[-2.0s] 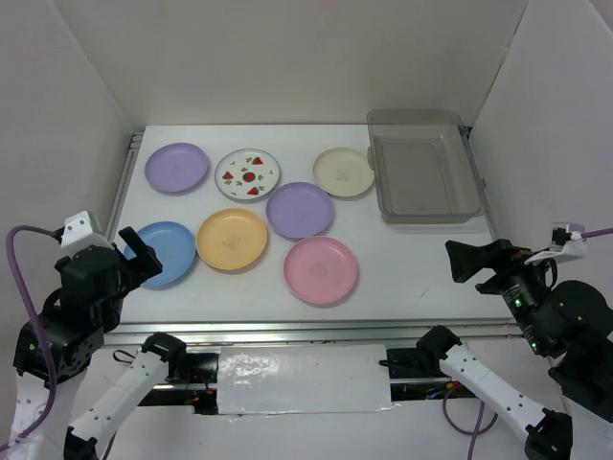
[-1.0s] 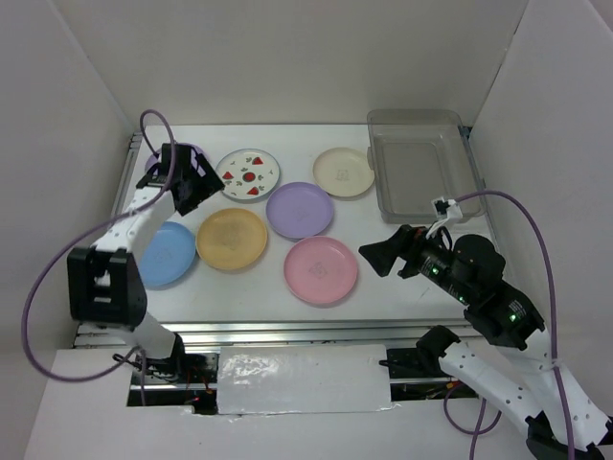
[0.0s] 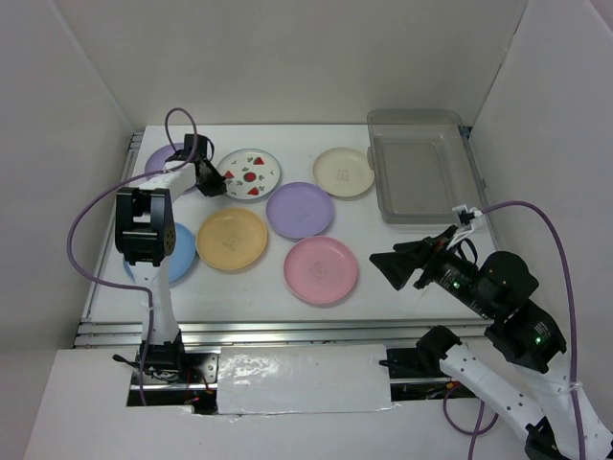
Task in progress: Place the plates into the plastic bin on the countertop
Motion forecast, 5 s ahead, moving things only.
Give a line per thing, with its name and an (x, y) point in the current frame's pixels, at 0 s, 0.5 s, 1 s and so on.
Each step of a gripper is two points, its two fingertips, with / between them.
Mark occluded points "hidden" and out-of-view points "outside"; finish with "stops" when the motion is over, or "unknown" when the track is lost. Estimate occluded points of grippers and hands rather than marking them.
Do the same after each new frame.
watermelon-patterned plate: (248, 174) (252, 174) (241, 153) (282, 178) (297, 185) (318, 181) (410, 157) (412, 160) (409, 164) stops
robot's left gripper: (223, 193)/(225, 191) (223, 185)/(224, 184) (212, 159)/(212, 158) (245, 180)/(246, 179) (259, 184)/(260, 184) (251, 187)/(269, 175) (196, 178)/(221, 158) (184, 199)/(209, 180) (160, 205)/(181, 180) (150, 183)/(165, 157) (157, 197)/(166, 180)
robot's right gripper: (369, 251)/(391, 243) (373, 252)/(396, 243) (353, 243)/(379, 240) (342, 198)/(365, 206) (329, 194)/(339, 198) (341, 191)/(341, 191) (436, 176)/(436, 177) (432, 169)/(433, 172) (424, 135)/(431, 162) (351, 149)/(367, 161) (338, 196)/(351, 200)

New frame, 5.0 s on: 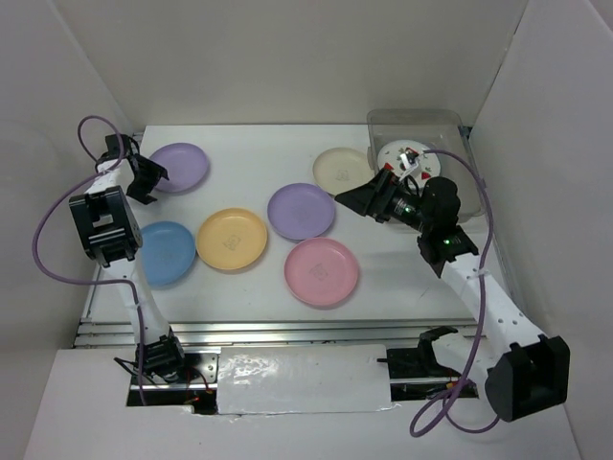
purple plate: (177, 168) (189, 163) (283, 161) (308, 185) (362, 158) (404, 150) (410, 161) stops
purple plate: (301, 211) (301, 211) (301, 211) (301, 211) (301, 211) (301, 211) (301, 211) (301, 211) (301, 211) (300, 208) (284, 157)
robot's left gripper: (156, 199)/(167, 179) (168, 183)/(168, 183) (260, 150)/(260, 150) (276, 189)/(276, 189) (250, 186)/(278, 173) (205, 228)/(237, 222) (197, 243)/(228, 238) (177, 241)/(211, 232) stops
robot's right gripper: (337, 196)/(350, 201) (340, 196)/(355, 199) (330, 144)/(358, 154) (345, 187)/(358, 193) (382, 181)/(382, 181) (431, 165)/(431, 165) (428, 159)/(442, 183) (359, 135)/(387, 152) (328, 210)/(355, 218) (327, 215)/(333, 217) (314, 189)/(314, 189)

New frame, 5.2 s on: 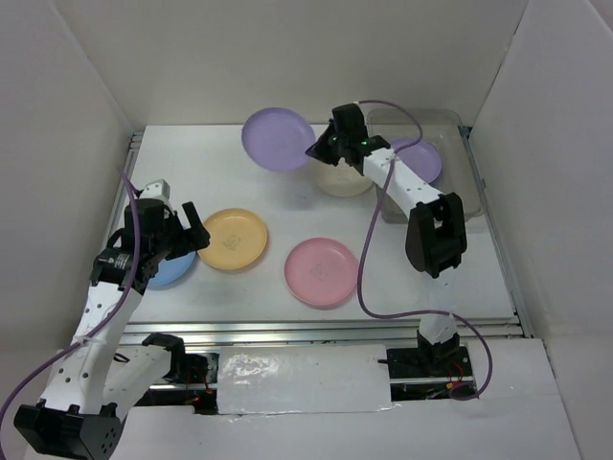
purple plate: (279, 139) (412, 143) (410, 151) (409, 158) stops
pink plate: (321, 272) (321, 272) (321, 272) (321, 272) (321, 272) (317, 273) (318, 260) (373, 140) (405, 141) (409, 147) (411, 156)
robot's right gripper: (311, 152)/(311, 152) (432, 160)/(432, 160) (429, 170)/(429, 171) (428, 149)/(443, 174) (344, 185)/(374, 191) (349, 279)/(375, 282) (346, 273)/(346, 273) (398, 157)/(398, 157) (427, 162)/(427, 162) (427, 147)/(441, 171) (329, 132)/(356, 143)

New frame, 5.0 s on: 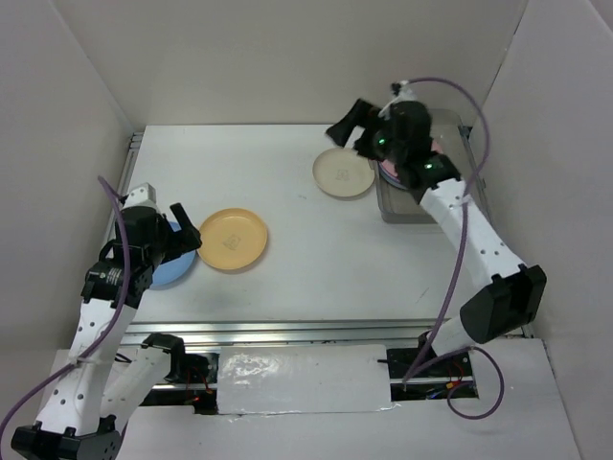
yellow plate: (232, 239) (232, 239) (232, 238) (240, 231) (343, 162) (414, 138) (411, 155) stops
robot's left gripper: (164, 244)/(198, 231) (154, 248)/(187, 232) (154, 248)/(188, 232) (155, 247)/(189, 231) (156, 247)/(189, 231) (162, 246)/(196, 232) (166, 242)/(199, 230) (133, 259)/(165, 236) (124, 262)/(155, 235) stops
robot's right gripper: (328, 132)/(355, 143) (257, 235)/(283, 237) (263, 230)/(276, 232) (269, 235)/(269, 235) (399, 147)/(399, 147) (436, 167)/(436, 167) (424, 138)/(443, 162) (240, 218)/(266, 223) (172, 234)/(198, 239) (188, 244)/(209, 249) (192, 249)/(210, 253)

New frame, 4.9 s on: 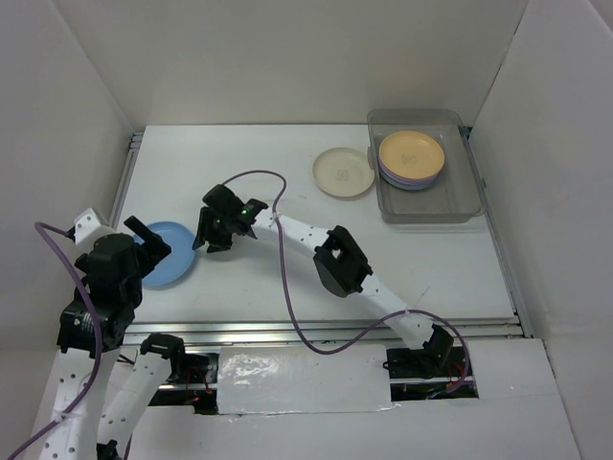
cream plate: (344, 172) (344, 172) (344, 172) (344, 172) (344, 172) (339, 171) (317, 156) (310, 125) (399, 128) (417, 151) (408, 153)
robot's left gripper: (127, 259)/(158, 234) (134, 256)/(166, 233) (148, 257)/(179, 234) (167, 251)/(196, 230) (153, 246)/(186, 229) (151, 247)/(184, 229) (150, 246)/(183, 229) (147, 246)/(180, 228) (148, 245)/(181, 228) (149, 246)/(183, 229) (166, 255)/(194, 234)
robot's right gripper: (194, 247)/(209, 251) (187, 234)/(206, 238) (225, 230)/(252, 239) (322, 165)/(338, 191) (338, 169)/(345, 197) (340, 177)/(345, 200) (330, 191)/(330, 191) (318, 146)/(318, 146) (426, 163)/(426, 163) (424, 174)/(426, 183) (422, 120)/(434, 149)

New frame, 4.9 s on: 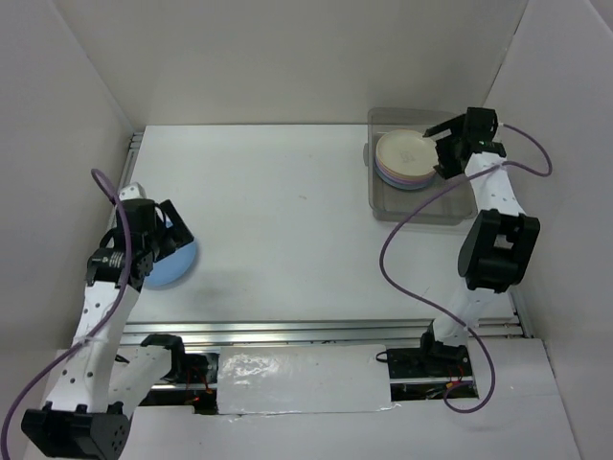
blue plate: (160, 254) (160, 254) (161, 252) (212, 239) (267, 229) (284, 246) (301, 216) (394, 140) (418, 138) (410, 148) (408, 150)
robot's left gripper: (155, 249)/(188, 231) (168, 280)/(183, 248) (169, 295)/(174, 263) (176, 270)/(176, 270) (231, 240)/(231, 240) (254, 243)/(254, 243) (226, 221)/(256, 210) (191, 223)/(227, 216) (181, 239)/(218, 234) (184, 239)/(220, 236) (163, 234)/(201, 225)
robot's right gripper: (425, 136)/(435, 165) (326, 177)/(347, 187) (306, 227)/(324, 228) (308, 224)/(326, 223) (309, 207)/(336, 210) (313, 227)/(324, 229) (325, 220)/(325, 220) (424, 161)/(424, 161) (442, 159)/(442, 159) (426, 145)/(441, 171) (425, 132)/(458, 154)

